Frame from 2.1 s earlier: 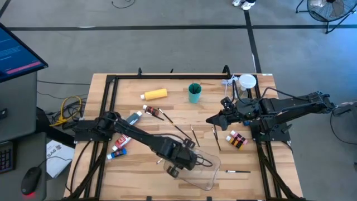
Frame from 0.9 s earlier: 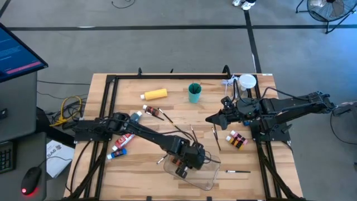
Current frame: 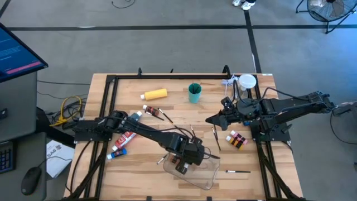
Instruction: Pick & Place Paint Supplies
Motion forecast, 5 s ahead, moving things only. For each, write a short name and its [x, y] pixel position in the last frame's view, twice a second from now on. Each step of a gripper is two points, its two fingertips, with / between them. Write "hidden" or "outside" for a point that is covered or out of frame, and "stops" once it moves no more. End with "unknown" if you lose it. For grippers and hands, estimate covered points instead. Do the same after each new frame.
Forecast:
robot's left gripper: [195, 160]/[195, 160] [200, 157]/[200, 157] [199, 158]/[199, 158] [198, 156]/[198, 156] [194, 153]/[194, 153] [191, 151]/[191, 151] [196, 141]/[196, 141] [174, 113]/[174, 113] [155, 116]/[159, 118] [154, 109]/[156, 112] [150, 106]/[150, 111]
robot's right gripper: [205, 120]/[206, 120] [205, 120]/[206, 120] [205, 120]/[206, 120] [205, 120]/[206, 120] [205, 120]/[206, 120] [205, 120]/[206, 120] [205, 120]/[206, 120] [205, 120]/[206, 120] [204, 113]/[204, 112] [203, 110]/[204, 109] [203, 109]/[204, 108]

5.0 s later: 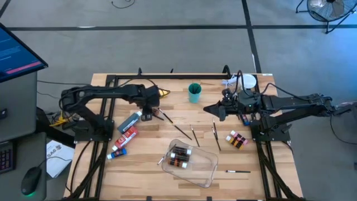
brown paint bottle with red label: [151, 110] [151, 111] [152, 112] [152, 113] [152, 115] [154, 113] [166, 127] hidden hidden hidden [173, 169]
black flat paintbrush: [155, 116] [154, 117] [153, 117] [153, 118] [151, 124] stops
robot's left gripper: [150, 106]/[150, 111] [152, 106]/[152, 111] [155, 111]/[155, 115] [155, 112]/[155, 115] [155, 116]/[155, 120] [157, 113]/[157, 116] [170, 123]/[170, 127] [181, 158]/[181, 161] [180, 167]/[179, 170] [179, 170]/[178, 173] [178, 166]/[177, 169]

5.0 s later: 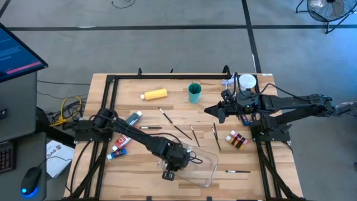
clear plastic container: [190, 164] [187, 161] [184, 156] stops
dark brown paint bottle: [182, 151] [179, 149] hidden [173, 148] [173, 148] [172, 149] stops
thin black paintbrush: [195, 136] [195, 136] [196, 131] [197, 125] [197, 121] [198, 118] stops
robot's left gripper: [178, 166]/[177, 169] [176, 168]/[175, 171] [177, 164]/[175, 171] [185, 158]/[184, 159] [187, 157]/[187, 157] [183, 159]/[183, 159] [182, 160]/[182, 160] [186, 154]/[186, 154] [181, 154]/[181, 154] [185, 155]/[185, 155] [194, 147]/[194, 147]

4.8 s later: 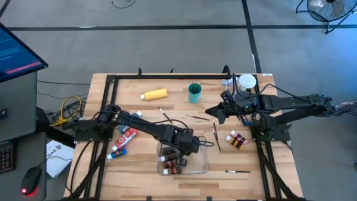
robot's left gripper: [191, 152]/[191, 152] [198, 136]/[198, 136] [201, 127]/[201, 127] [201, 127]/[201, 127] [201, 127]/[201, 127] [202, 126]/[202, 126] [202, 125]/[202, 126] [203, 122]/[203, 122] [204, 120]/[204, 120] [204, 121]/[204, 121] [204, 117]/[204, 117]

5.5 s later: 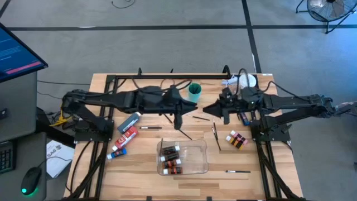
robot's left gripper: [197, 107]/[197, 107] [171, 98]/[171, 98] [159, 89]/[159, 89] [157, 94]/[159, 96] [157, 105]/[158, 106] [144, 125]/[145, 126] [143, 126]/[143, 127] [145, 122]/[146, 123] [156, 116]/[156, 117] [162, 123]/[163, 123] [162, 122]/[162, 122]
robot's right gripper: [203, 110]/[203, 109] [204, 89]/[204, 88] [205, 73]/[205, 72] [200, 67]/[200, 67] [202, 64]/[201, 63] [206, 70]/[205, 69] [215, 97]/[216, 96] [227, 98]/[228, 97] [217, 87]/[218, 86] [211, 91]/[212, 90] [219, 103]/[221, 102]

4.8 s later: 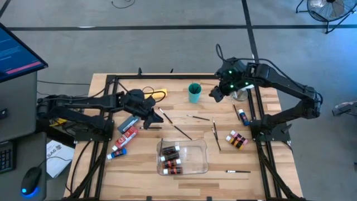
robot's left gripper: [163, 121]/[163, 121] [163, 121]/[163, 121] [153, 121]/[153, 121] [142, 114]/[143, 114] [142, 112]/[142, 112] [144, 108]/[144, 108] [144, 108]/[144, 108] [144, 109]/[144, 109] [146, 108]/[146, 108] [147, 107]/[147, 107] [148, 110]/[148, 110]
robot's right gripper: [209, 95]/[211, 94] [235, 107]/[236, 106] [220, 105]/[221, 104] [213, 103]/[214, 102] [207, 100]/[208, 100] [202, 97]/[203, 97] [203, 98]/[203, 98] [208, 107]/[209, 107] [233, 122]/[233, 122] [234, 124]/[234, 124] [232, 117]/[232, 117]

